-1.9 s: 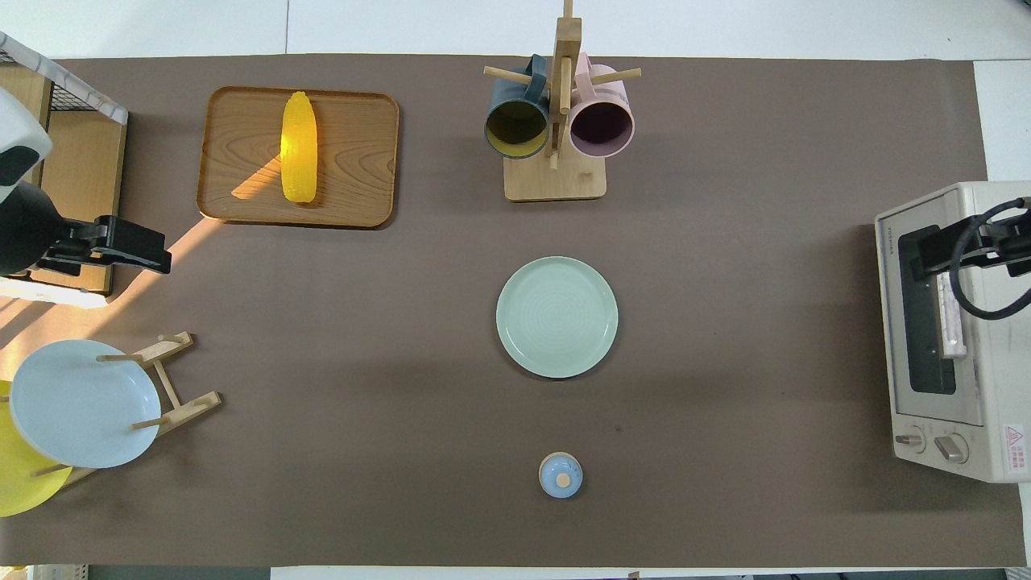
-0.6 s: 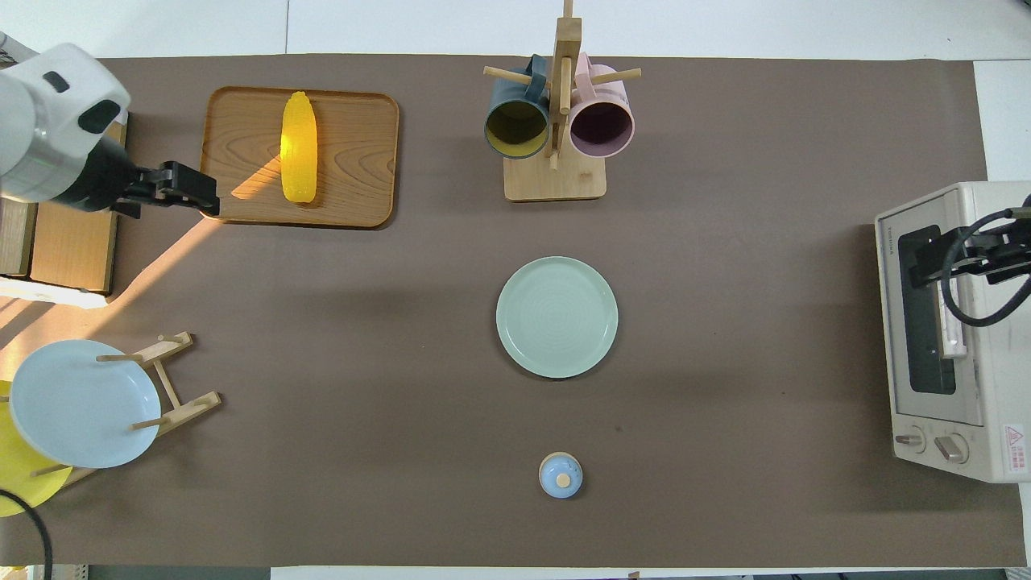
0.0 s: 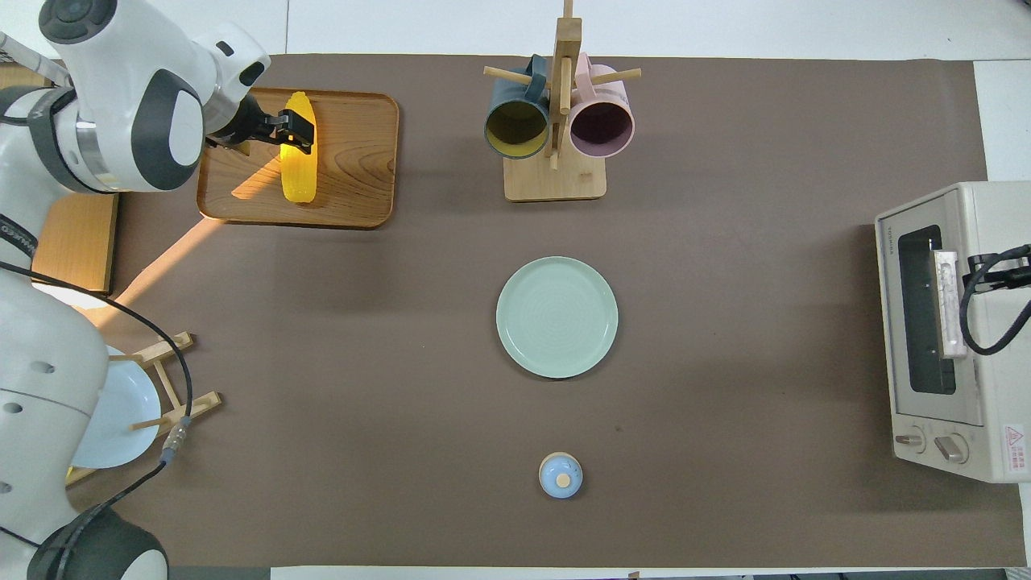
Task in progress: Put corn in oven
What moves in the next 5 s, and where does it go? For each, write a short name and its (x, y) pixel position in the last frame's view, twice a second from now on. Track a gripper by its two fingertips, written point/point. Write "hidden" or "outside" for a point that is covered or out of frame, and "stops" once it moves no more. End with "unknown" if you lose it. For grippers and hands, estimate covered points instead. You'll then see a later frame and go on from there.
yellow corn cob: (298, 147) (298, 147) (294, 146) (291, 145) (312, 167) (466, 265) (543, 306) (555, 311) (557, 311) hidden (557, 311)
toaster oven door with glass window: (931, 308) (931, 308) (925, 308) (919, 308) (900, 309) (855, 312) (839, 315) stops
robot's left gripper: (303, 143)/(246, 145) (309, 139)/(254, 137) (321, 149)/(271, 145) (313, 153)/(282, 152) (332, 168)/(295, 169) (479, 256)/(443, 257) (566, 309)/(533, 310) (570, 302)/(529, 304) (467, 244)/(403, 250) (252, 204)/(183, 211) (189, 251)/(107, 256)
robot's right gripper: (972, 285)/(971, 285) (953, 301)/(952, 301) (959, 308)/(958, 308) (953, 308)/(952, 308) (903, 307)/(903, 307) (810, 308)/(809, 309) (777, 312)/(777, 312) (769, 311)/(765, 311) (718, 281)/(684, 281) (573, 298)/(540, 296) (519, 312)/(495, 312)

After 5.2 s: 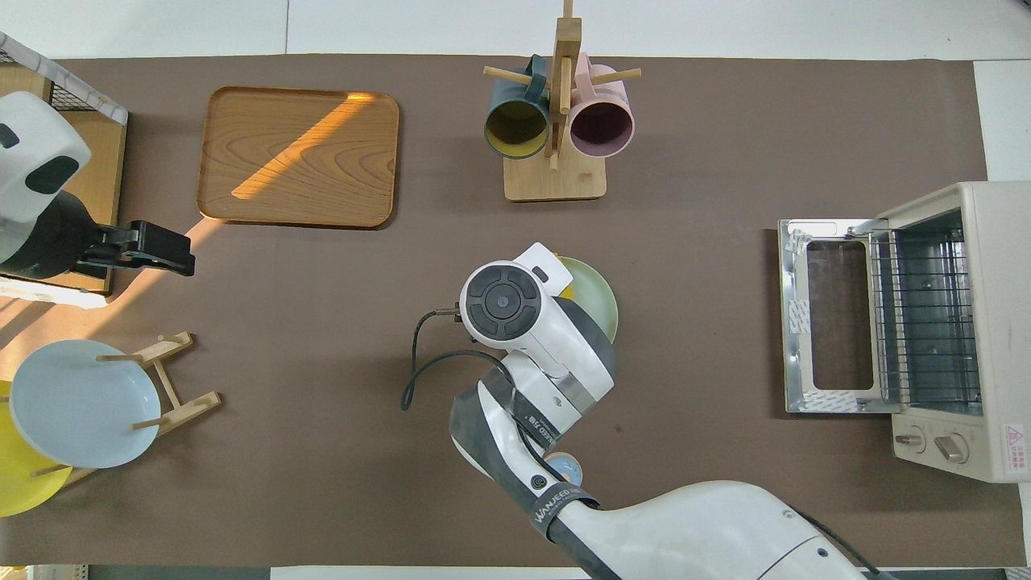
yellow corn cob: (557, 311) (578, 309) (672, 290) (864, 297) (941, 311) hidden hidden (925, 317) (925, 317) (925, 317) hidden
pale green plate: (557, 317) (580, 310) (664, 292) (853, 298) hidden hidden hidden (939, 316) (939, 316) (939, 316) hidden
robot's left gripper: (184, 263)/(100, 267) (192, 254)/(109, 256) (190, 252)/(109, 250) (186, 252)/(103, 249) (169, 240)/(85, 239) stops
robot's right gripper: (518, 315)/(494, 314) (522, 313)/(519, 313) (603, 290)/(601, 290) (787, 283)/(784, 283) (855, 307)/(853, 307) (869, 313)/(866, 313) (873, 305)/(853, 307) (785, 285)/(784, 285) (757, 304)/(757, 304) (775, 304)/(774, 304) (838, 292)/(837, 293)

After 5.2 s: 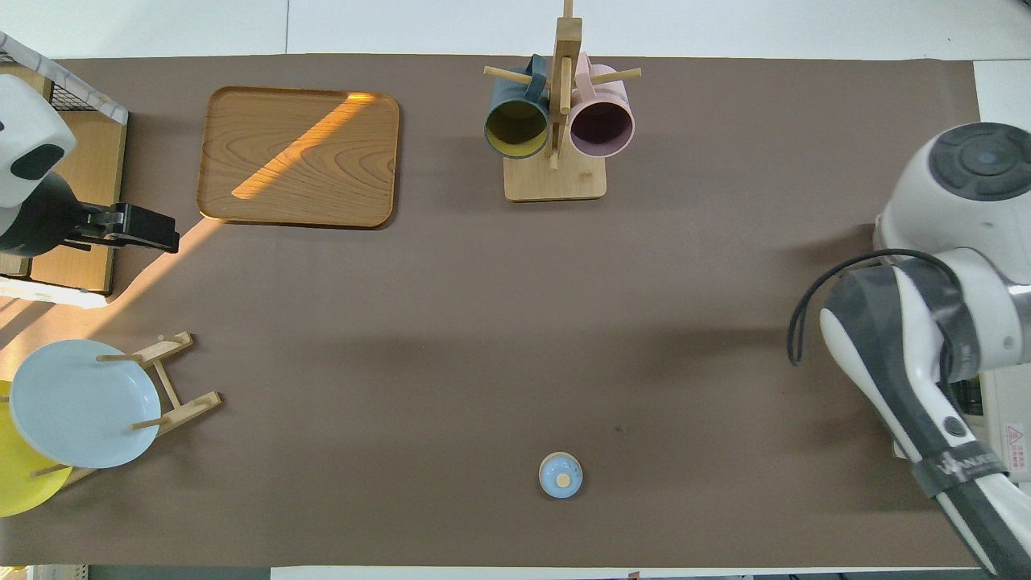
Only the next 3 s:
robot's right gripper: (890, 289)/(890, 289) (949, 288)/(948, 288) (968, 277)/(941, 280) (992, 274)/(968, 276) (979, 270)/(953, 273) (993, 263)/(909, 275) (986, 261)/(901, 274)

